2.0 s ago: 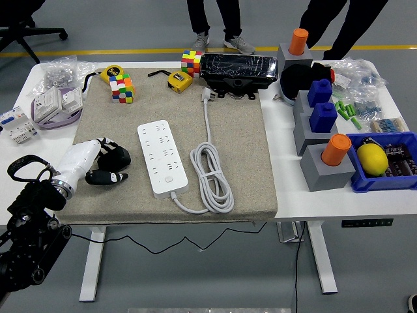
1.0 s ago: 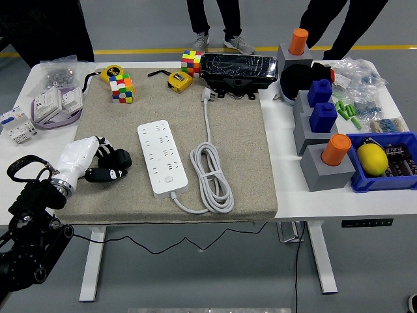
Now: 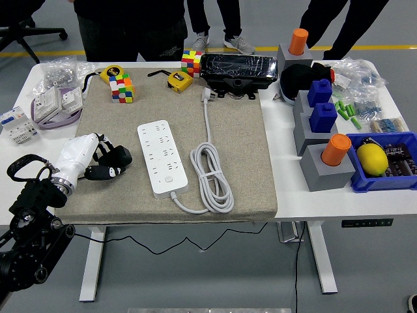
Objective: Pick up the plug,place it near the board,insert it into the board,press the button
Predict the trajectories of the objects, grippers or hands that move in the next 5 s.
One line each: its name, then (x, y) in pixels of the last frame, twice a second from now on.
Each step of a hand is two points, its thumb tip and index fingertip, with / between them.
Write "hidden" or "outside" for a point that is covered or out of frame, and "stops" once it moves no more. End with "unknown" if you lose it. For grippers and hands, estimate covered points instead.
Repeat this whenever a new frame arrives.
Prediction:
black power adapter plug: (116, 158) (118, 160) (122, 149) (132, 127) (147, 141) (151, 154) (146, 153) (142, 151) (140, 153) (139, 153) (137, 155)
yellow tape measure with black strap: (180, 82) (180, 82) (180, 82) (180, 82) (180, 82) (180, 82) (180, 82) (180, 82) (180, 82) (180, 82) (143, 76)
white and black robot hand: (124, 169)/(115, 151) (127, 171)/(117, 153) (132, 160)/(121, 142) (143, 139)/(130, 118) (155, 154)/(147, 132) (159, 167)/(153, 144) (153, 165)/(147, 143) (149, 162)/(143, 140) (147, 163)/(141, 142) (145, 164)/(139, 143) (145, 166)/(140, 144)
human hand on the left: outside (65, 13)/(74, 25) (98, 8)/(78, 2) outside (85, 25)/(91, 25) (92, 10)/(90, 11) outside outside (92, 10)/(89, 14) (158, 70)/(152, 74) (147, 58)/(130, 65)
human hand on the right: outside outside outside outside (109, 53)/(115, 64) (134, 93)/(136, 107) (139, 109)/(144, 124) (137, 110)/(142, 126) (137, 110)/(142, 127) (143, 112)/(142, 127) (143, 112)/(142, 127)

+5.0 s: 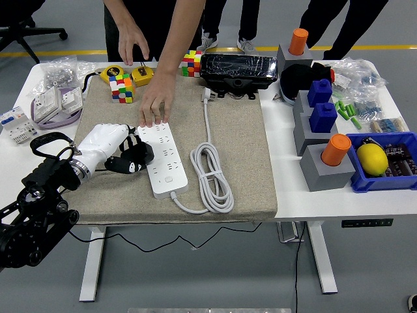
black power adapter plug: (137, 155) (137, 154) (133, 152) (131, 150) (129, 154) (127, 156) (127, 156) (128, 158) (129, 154) (132, 151) (128, 148)
white and black robot hand: (145, 166)/(140, 144) (143, 165)/(141, 142) (139, 163)/(143, 137) (136, 162)/(144, 136) (139, 166)/(145, 131) (138, 169)/(140, 131) (132, 170)/(135, 141) (129, 172)/(133, 145) (131, 167)/(134, 141) (134, 164)/(138, 139) (132, 160)/(135, 136)
human hand on the left: (147, 58)/(130, 65) (100, 28)/(93, 37) outside outside outside outside outside outside outside outside outside

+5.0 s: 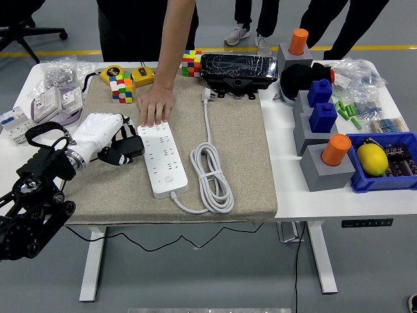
black power adapter plug: (128, 148) (137, 138) (150, 151) (147, 153) (143, 150) (142, 150) (141, 152) (143, 156) (142, 154) (139, 153) (138, 156)
white and black robot hand: (132, 160)/(135, 136) (141, 151)/(143, 125) (154, 164)/(157, 137) (150, 166)/(153, 140) (146, 163)/(149, 138) (145, 163)/(147, 137) (145, 165)/(147, 140) (145, 170)/(149, 144) (145, 167)/(148, 142) (142, 166)/(145, 140) (141, 168)/(144, 143)

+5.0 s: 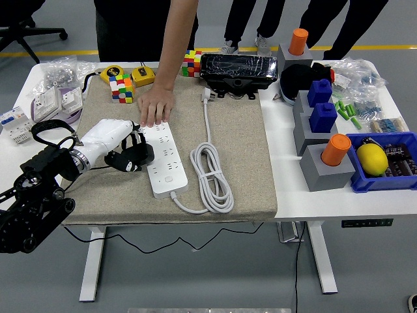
white and black robot hand: (141, 168)/(144, 143) (140, 170)/(143, 144) (140, 169)/(144, 144) (138, 168)/(144, 142) (139, 167)/(149, 131) (141, 169)/(153, 134) (160, 162)/(155, 127) (113, 105)/(93, 87) (108, 141)/(81, 131) (143, 168)/(118, 155) (153, 174)/(130, 159)

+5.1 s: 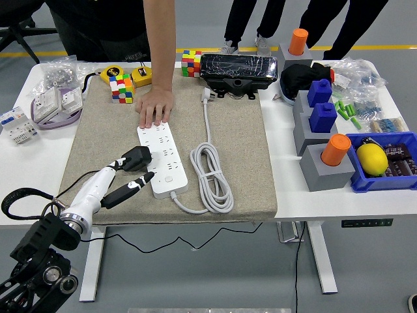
white and black robot hand: (153, 174)/(131, 159) (154, 171)/(131, 156) (154, 169)/(131, 154) (156, 171)/(133, 155) (159, 173)/(136, 158) (162, 170)/(139, 153) (167, 166)/(142, 148) (174, 169)/(151, 149) (179, 170)/(158, 148) (182, 159)/(160, 132) (183, 132)/(160, 95)

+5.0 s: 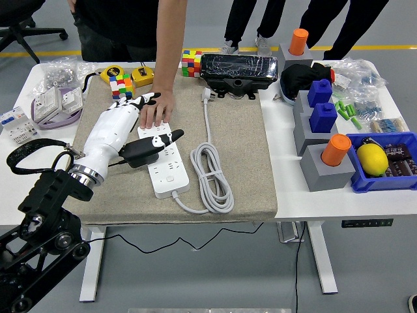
white and black robot hand: (183, 132)/(160, 95) (167, 167)/(171, 126) (162, 198)/(179, 181) (155, 193)/(171, 175) (157, 194)/(172, 176) (157, 195)/(172, 178) (156, 193)/(172, 176) (160, 184)/(175, 165) (169, 169)/(184, 145) (176, 190)/(187, 144) (167, 192)/(183, 159)

